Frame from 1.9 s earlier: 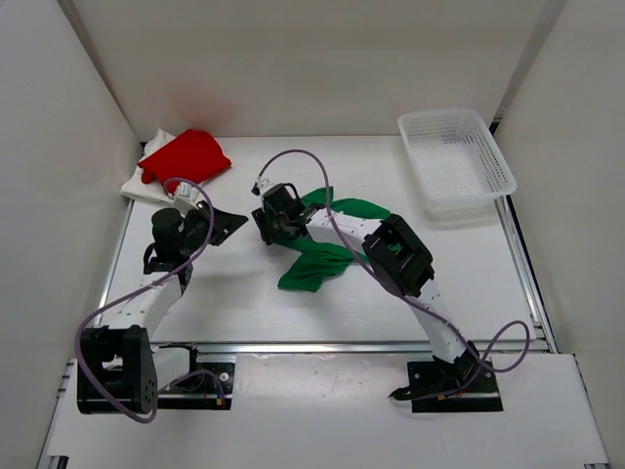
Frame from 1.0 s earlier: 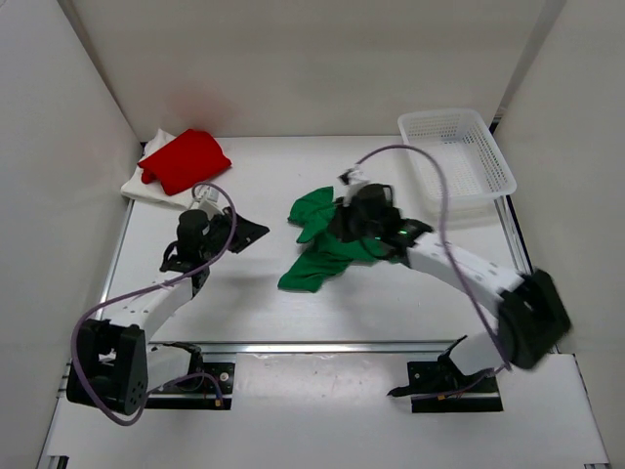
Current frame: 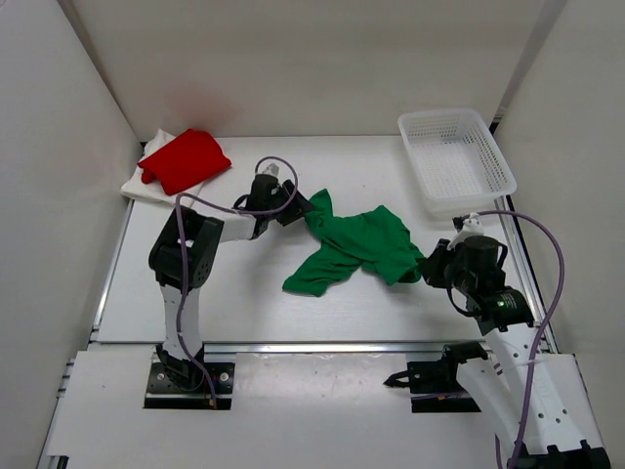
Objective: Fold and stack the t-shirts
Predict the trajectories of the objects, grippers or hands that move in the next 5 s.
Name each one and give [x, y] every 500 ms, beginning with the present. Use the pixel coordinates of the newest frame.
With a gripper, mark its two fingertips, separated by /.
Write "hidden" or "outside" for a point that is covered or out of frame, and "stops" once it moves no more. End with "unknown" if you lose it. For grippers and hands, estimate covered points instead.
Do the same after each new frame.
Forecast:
green t-shirt: [355, 243] [355, 244] [355, 244] [349, 228] [309, 120] [312, 173] [312, 220] [313, 240] [314, 233] stops
robot's left gripper: [303, 213]/[314, 207] [325, 182]/[337, 183] [316, 192]/[323, 193] [312, 191]/[312, 191] [188, 62]/[188, 62] [193, 179]/[193, 179] [205, 253]/[205, 253] [207, 256]/[207, 256] [201, 247]/[201, 247] [200, 232]/[202, 227] [198, 254]/[205, 243]
robot's right gripper: [419, 266]/[422, 266] [414, 265]/[417, 265] [410, 269]/[412, 270] [405, 257]/[408, 257] [432, 40]/[435, 40] [410, 203]/[413, 202] [393, 289]/[396, 289] [402, 289]/[405, 289] [405, 245]/[407, 246] [393, 210]/[397, 211] [401, 249]/[404, 249]

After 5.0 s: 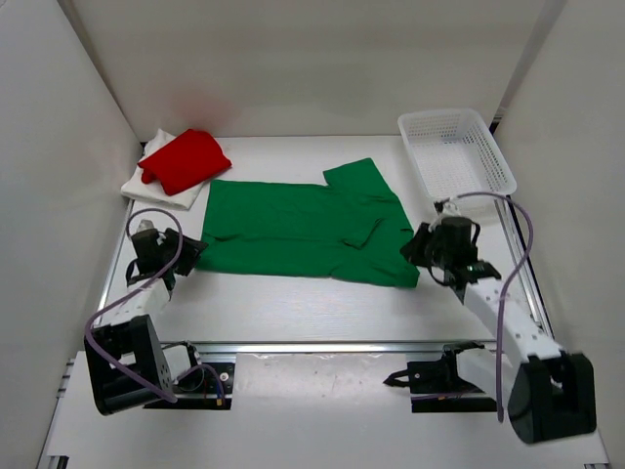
green t-shirt: [311, 229] [311, 229] [311, 231] [309, 240] [311, 243] [311, 243] [311, 243] [311, 244] [309, 249] [307, 255] [307, 256]
robot's left gripper: [198, 254]/[205, 244] [210, 263]/[210, 262] [205, 266]/[205, 266] [196, 292]/[207, 276] [270, 269]/[270, 269] [271, 274]/[271, 274] [259, 276]/[259, 276] [274, 271]/[274, 271] [276, 285]/[276, 285] [265, 236]/[265, 236] [210, 216]/[216, 211]
robot's right gripper: [401, 249]/[404, 250] [403, 286]/[417, 293] [416, 281]/[419, 283] [416, 282]/[428, 292] [367, 269]/[373, 270] [355, 258]/[363, 259] [349, 239]/[351, 240] [351, 243]/[353, 243] [377, 287]/[380, 287] [371, 251]/[373, 251] [346, 257]/[348, 257]

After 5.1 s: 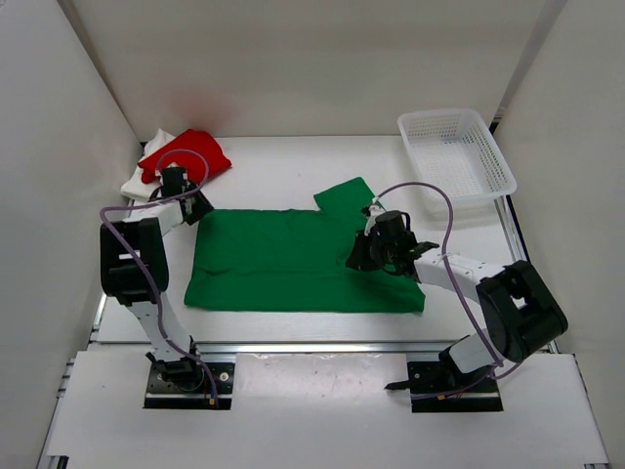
green t-shirt: [307, 256] [307, 256] [307, 256] [307, 256] [307, 256] [307, 256] [306, 258] [304, 264] [306, 271] stops
robot's left gripper: [202, 215]/[210, 209] [200, 208]/[208, 203] [204, 208]/[204, 208] [206, 205]/[206, 205] [208, 205]/[208, 205] [209, 204]/[209, 204] [204, 202]/[204, 202] [195, 212]/[195, 212] [190, 228]/[190, 228] [186, 231]/[186, 231] [228, 247]/[228, 247]
robot's right gripper: [346, 263]/[349, 263] [345, 261]/[347, 261] [358, 192]/[368, 194] [356, 173]/[369, 174] [355, 173]/[365, 174] [361, 178]/[364, 178] [367, 177]/[370, 177] [393, 232]/[396, 232] [406, 257]/[409, 257] [397, 272]/[404, 273] [343, 249]/[353, 248]

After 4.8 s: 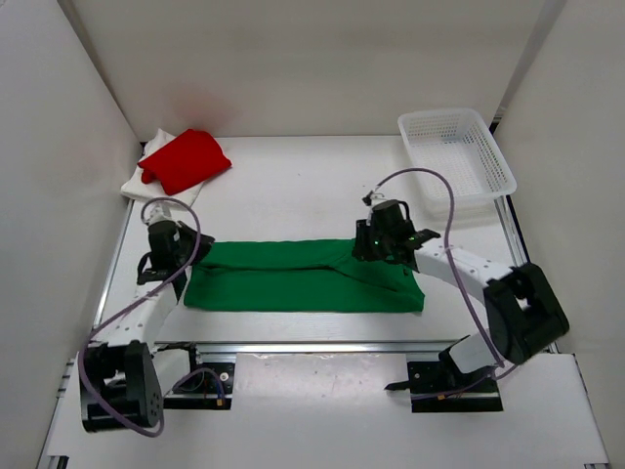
green t-shirt: [307, 276] [307, 276] [307, 277] [307, 278] [307, 278] [307, 278] [306, 278] [296, 244] [293, 232] [292, 229] [288, 231]
robot's left gripper: [211, 238]/[211, 238] [227, 265]/[227, 265] [217, 255]/[217, 255] [223, 254]/[223, 254] [236, 257]/[236, 257] [260, 260]/[260, 260] [269, 254]/[269, 254] [271, 253]/[271, 253] [262, 259]/[262, 259] [252, 289]/[252, 289] [253, 303]/[253, 303]
robot's right gripper: [354, 252]/[362, 251] [342, 253]/[349, 252] [351, 270]/[354, 270] [338, 302]/[344, 301] [367, 263]/[370, 263] [364, 299]/[367, 298] [370, 257]/[373, 257] [332, 188]/[334, 188] [330, 166]/[336, 166] [344, 248]/[349, 248] [349, 204]/[353, 205]

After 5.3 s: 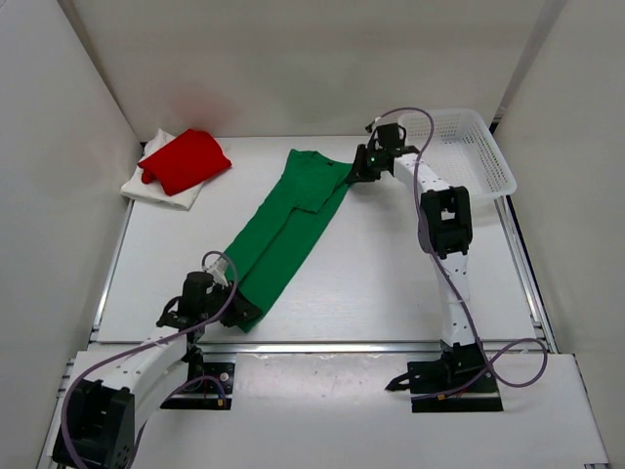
green t-shirt: [283, 234] [281, 237] [281, 237] [281, 237] [287, 234] [303, 226] [314, 222] [314, 222] [318, 230] [325, 234] [328, 217]
robot's left gripper: [261, 311]/[261, 311] [269, 260]/[269, 260] [272, 267]/[272, 267] [283, 273]/[283, 273] [280, 267]/[280, 267] [284, 272]/[284, 272] [242, 281]/[250, 278] [247, 284]/[259, 281] [262, 289]/[262, 289] [268, 309]/[268, 309] [291, 222]/[291, 222]
robot's right gripper: [348, 179]/[353, 180] [334, 221]/[342, 221] [307, 249]/[312, 250] [352, 222]/[360, 225] [318, 225]/[321, 226] [364, 195]/[372, 197] [338, 283]/[350, 283] [321, 298]/[328, 299] [336, 307]/[338, 307] [350, 325]/[352, 325] [362, 236]/[364, 237]

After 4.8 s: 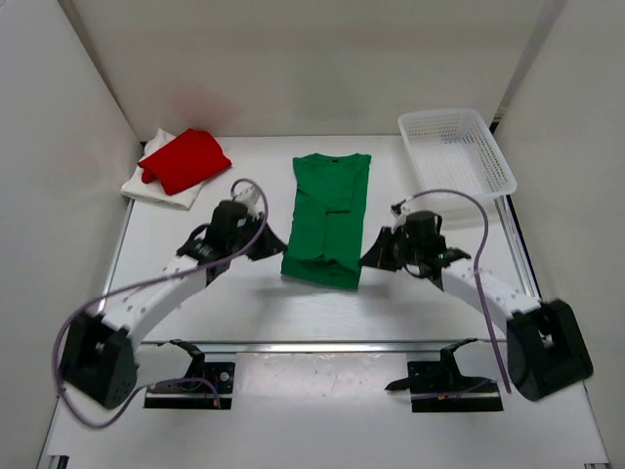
green t-shirt: [327, 220] [329, 210] [329, 210] [329, 210] [329, 210] [329, 210] [329, 214] [324, 254] [328, 237] [326, 223] [323, 210]
robot's left gripper: [286, 246]/[286, 246] [294, 209]/[294, 209] [301, 216]/[302, 215] [298, 260]/[299, 260] [285, 256]/[293, 254] [283, 262]/[293, 260] [291, 258]/[291, 258] [275, 304]/[275, 304] [284, 228]/[284, 228] [287, 192]/[287, 192] [279, 183]/[282, 181]
robot's right gripper: [359, 262]/[361, 262] [363, 216]/[365, 217] [360, 216]/[364, 217] [337, 213]/[339, 213] [351, 216]/[356, 217] [357, 268]/[368, 270] [356, 263]/[358, 263] [348, 319]/[350, 319] [362, 231]/[365, 232] [361, 194]/[363, 195] [358, 188]/[361, 189]

